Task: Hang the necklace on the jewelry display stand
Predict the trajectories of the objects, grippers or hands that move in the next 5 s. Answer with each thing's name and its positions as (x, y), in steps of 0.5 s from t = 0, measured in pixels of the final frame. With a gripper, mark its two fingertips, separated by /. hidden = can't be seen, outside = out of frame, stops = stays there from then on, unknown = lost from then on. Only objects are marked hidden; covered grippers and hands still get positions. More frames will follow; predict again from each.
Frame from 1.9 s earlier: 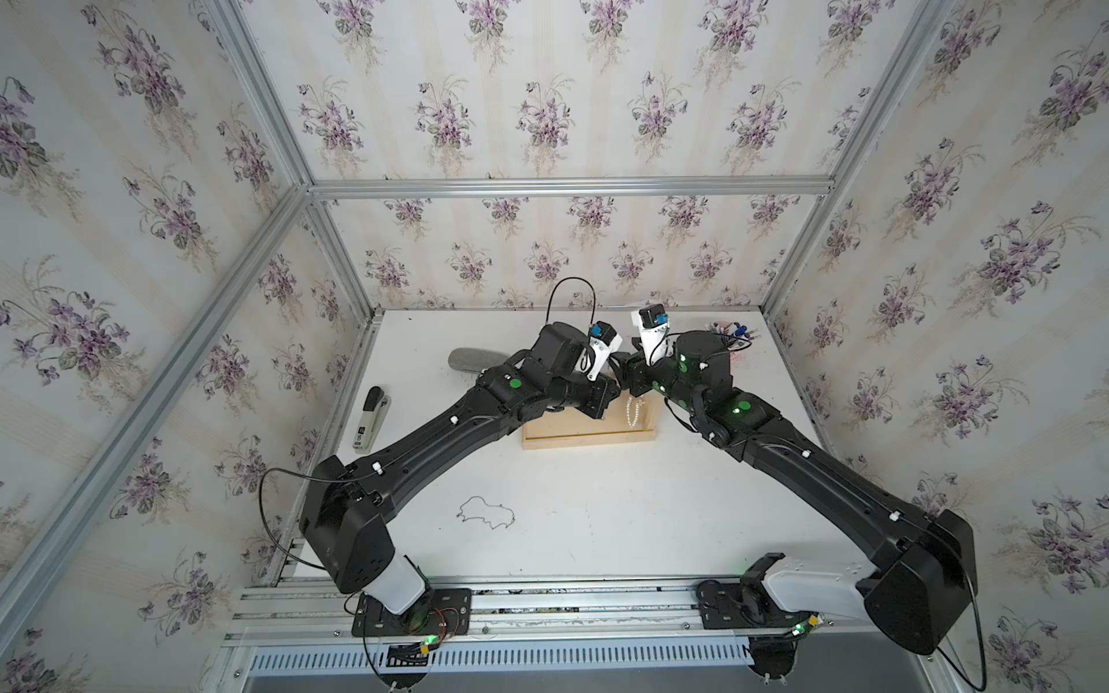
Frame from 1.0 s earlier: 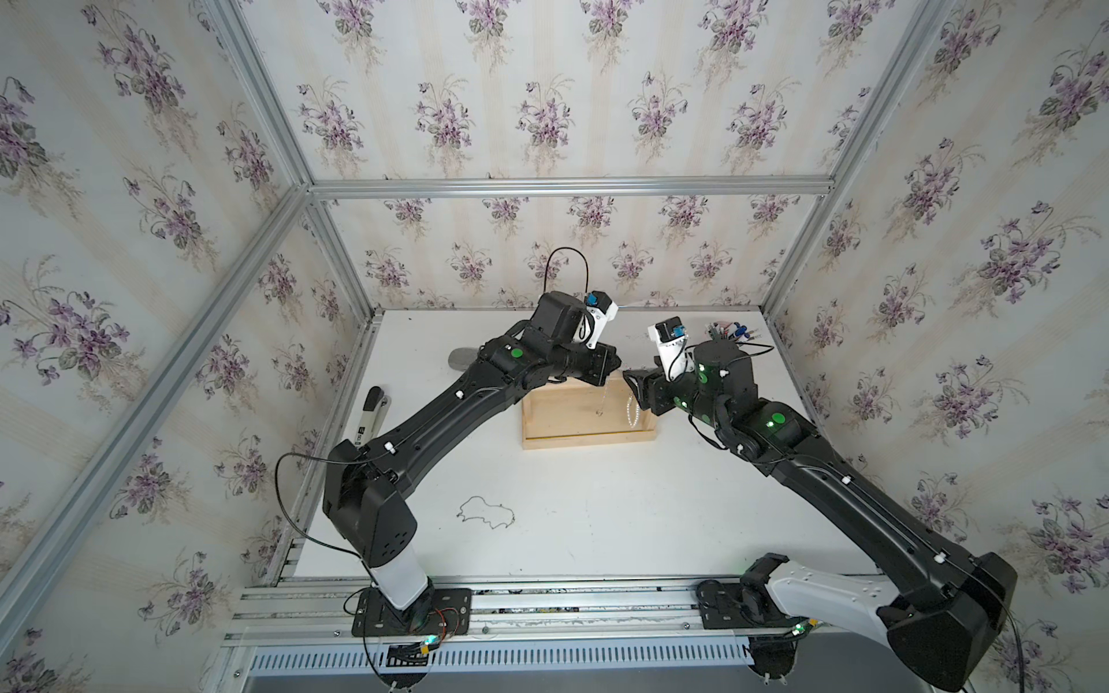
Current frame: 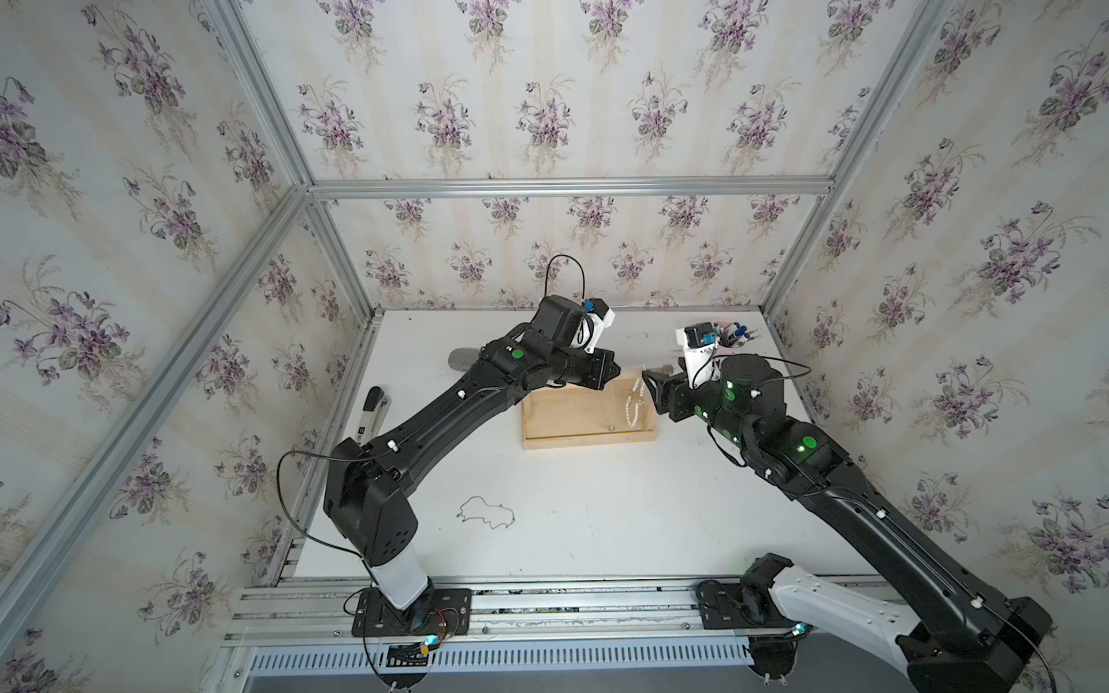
robot's left gripper: (619, 370)/(619, 370) (620, 375)/(620, 376) (614, 374)/(623, 376) (614, 367)/(623, 370) (605, 365)/(620, 370) (611, 360)/(627, 366) (610, 358)/(631, 368) (616, 358)/(640, 372) (609, 351)/(649, 380) (613, 354)/(652, 385) (616, 346)/(657, 376)
robot's right gripper: (644, 373)/(678, 361) (646, 373)/(680, 362) (647, 373)/(681, 362) (647, 373)/(681, 362) (647, 373)/(681, 362) (647, 373)/(680, 362) (648, 374)/(683, 363) (651, 374)/(685, 363) (658, 371)/(693, 361) (661, 373)/(696, 365) (653, 401)/(681, 394)

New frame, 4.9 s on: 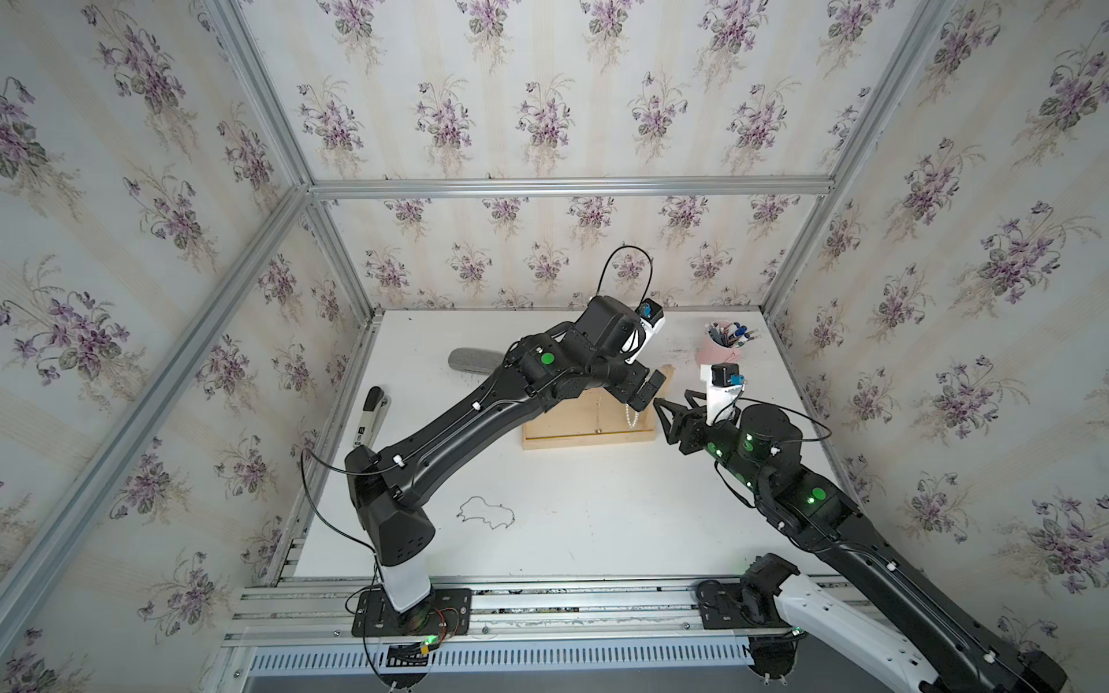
robot's left gripper: (618, 350)/(658, 381) (580, 328)/(626, 359) (464, 359)/(516, 376) (436, 478)/(466, 478) (495, 513)/(507, 514) (503, 520)/(518, 524) (506, 520)/(515, 523) (512, 520)/(514, 521) (515, 507)/(515, 507) (453, 494)/(473, 492) (423, 459)/(441, 447)
robot's right gripper: (655, 400)/(684, 393) (655, 388)/(684, 381) (639, 376)/(668, 368) (608, 370)/(633, 359) (604, 393)/(625, 382) (606, 399)/(625, 389) (606, 397)/(625, 387) (605, 411)/(624, 402) (604, 436)/(623, 427) (551, 512)/(568, 493) (500, 527)/(517, 509)

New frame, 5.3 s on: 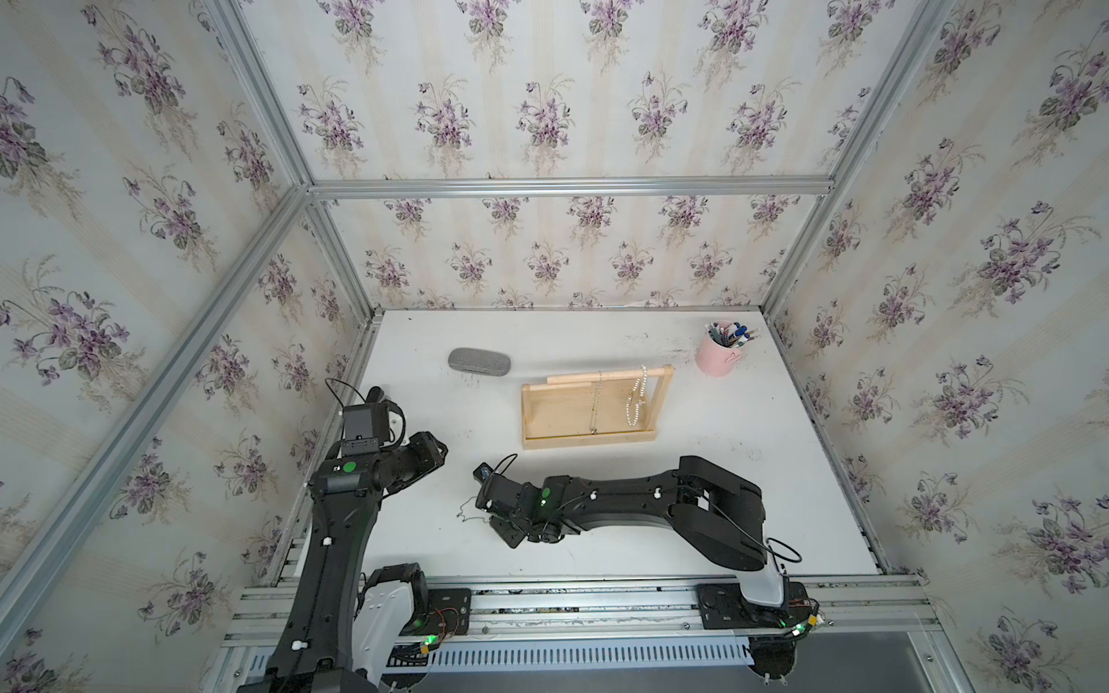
robot's left gripper: (428, 461)/(446, 449) (426, 460)/(445, 449) (430, 460)/(450, 449) (419, 464)/(445, 449) (423, 458)/(449, 443) (423, 457)/(449, 442) (424, 457)/(450, 443) (473, 483)/(493, 483) (500, 526)/(515, 530) (506, 523)/(518, 527) (509, 524)/(514, 526)
robot's right gripper: (500, 522)/(513, 506) (500, 507)/(501, 506) (519, 476)/(520, 475) (493, 527)/(500, 513) (494, 537)/(500, 520) (498, 527)/(499, 526) (510, 510)/(511, 508) (539, 473)/(542, 470) (571, 459)/(576, 456) stops

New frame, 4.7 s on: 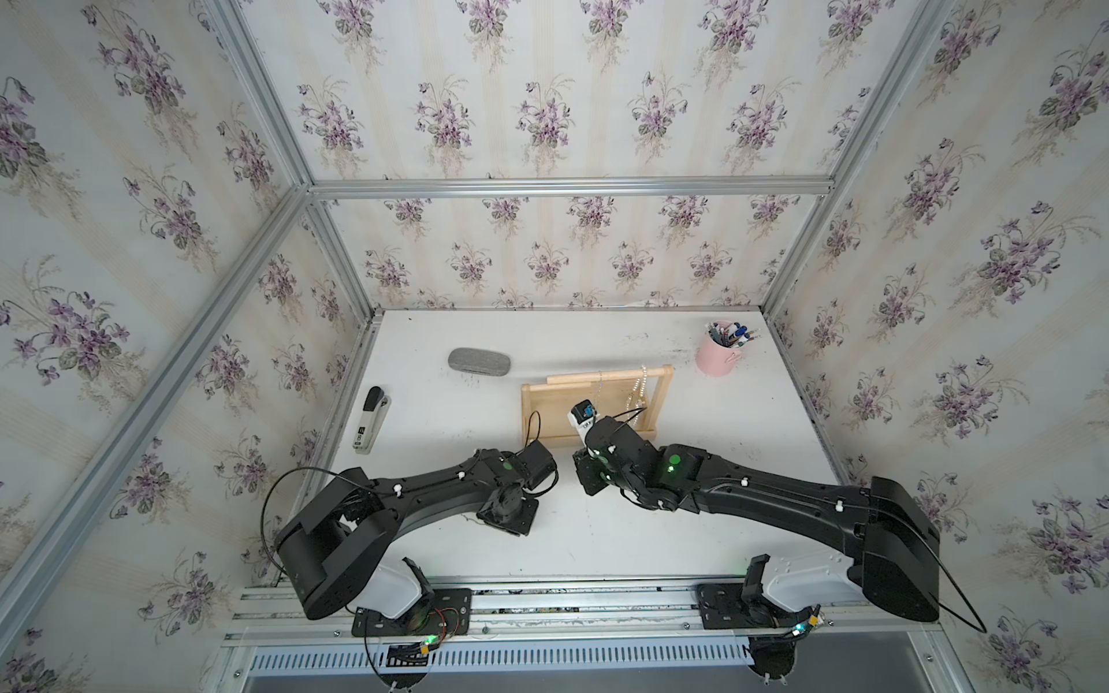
dark silver chain necklace: (497, 518) (497, 518) (496, 516) (509, 499) (525, 490) (532, 475) (535, 473) (537, 471) (538, 459) (537, 434) (536, 409)
robot's left gripper: (507, 524)/(517, 527) (512, 523)/(512, 523) (516, 510)/(517, 510) (519, 487)/(520, 487) (518, 475)/(518, 475) (528, 458)/(528, 459) (534, 458)/(534, 458) (537, 462)/(537, 462) (534, 464)/(534, 464) (513, 420)/(513, 420) (532, 391)/(533, 391)
robot's right gripper: (574, 458)/(579, 455) (576, 458)/(581, 455) (581, 454)/(586, 452) (562, 477)/(577, 461) (554, 489)/(566, 469) (551, 475)/(563, 453) (540, 479)/(550, 454) (536, 462)/(540, 452) (537, 442)/(538, 441) (523, 383)/(524, 382) (530, 356)/(531, 356)

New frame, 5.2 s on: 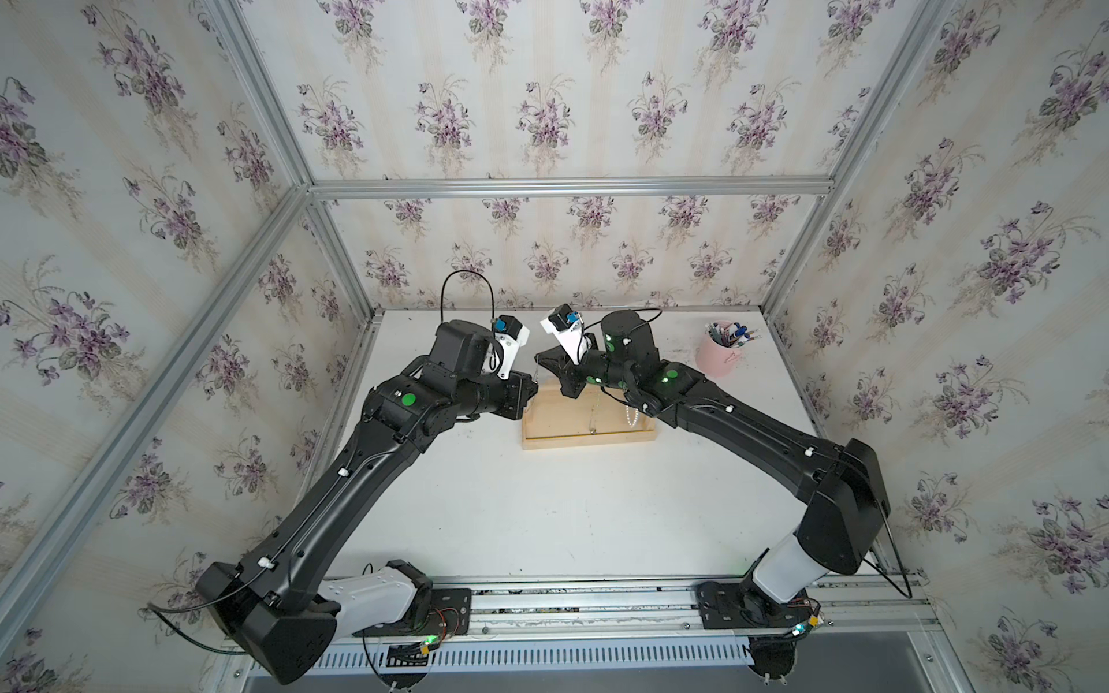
dark silver chain necklace: (535, 398) (551, 398) (567, 397) (565, 400) (562, 401) (564, 405) (562, 403) (563, 398) (565, 396) (565, 398) (559, 405)
robot's left gripper: (537, 389)/(537, 389) (553, 393)/(553, 393) (562, 398)/(562, 398) (563, 395)/(563, 395) (570, 374)/(570, 374) (570, 380)/(570, 380) (567, 375)/(570, 375) (559, 369)/(572, 371) (549, 361)/(566, 365) (475, 341)/(523, 357) (421, 389)/(466, 385)
robot's right gripper: (537, 358)/(537, 357) (555, 361)/(555, 360) (560, 360)/(566, 354) (566, 360)/(579, 348) (594, 356)/(610, 344) (602, 361)/(618, 349) (603, 362)/(620, 350) (604, 361)/(620, 350) (607, 361)/(627, 348) (648, 345)/(699, 337) (728, 369)/(779, 382)

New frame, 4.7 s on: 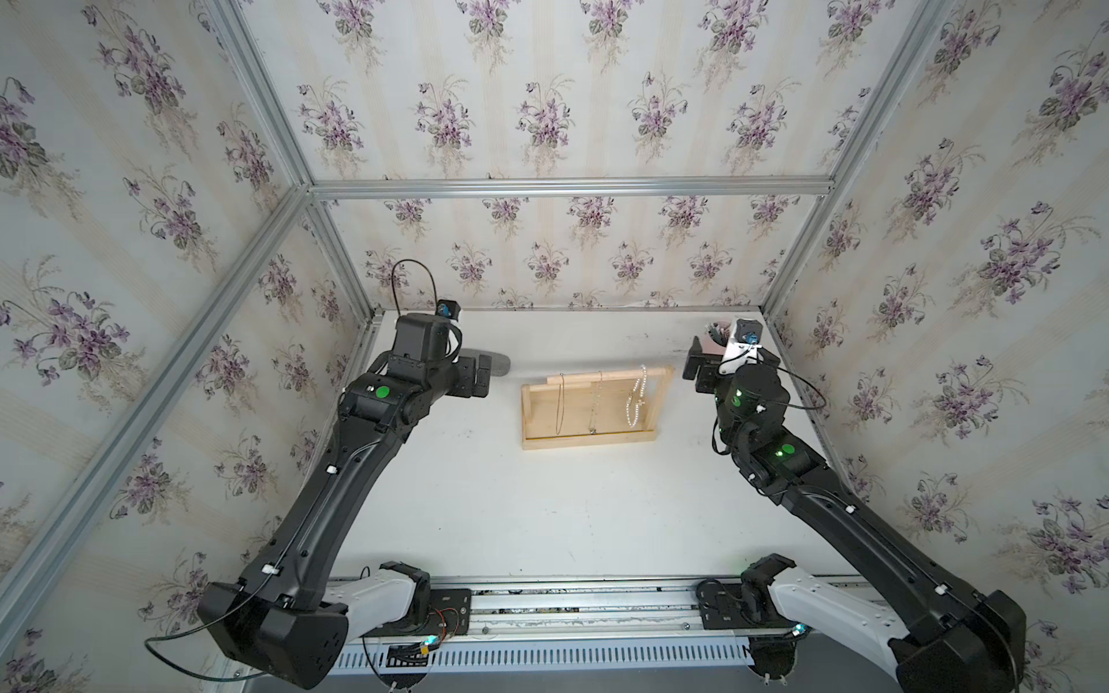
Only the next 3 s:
robot's left gripper: (439, 359)/(488, 365) (424, 394)/(468, 393) (419, 395)/(462, 396) (411, 408)/(454, 410) (418, 401)/(459, 404) stops
robot's right gripper: (694, 338)/(749, 343) (715, 387)/(763, 397) (712, 400)/(758, 411) (714, 383)/(758, 394) stops

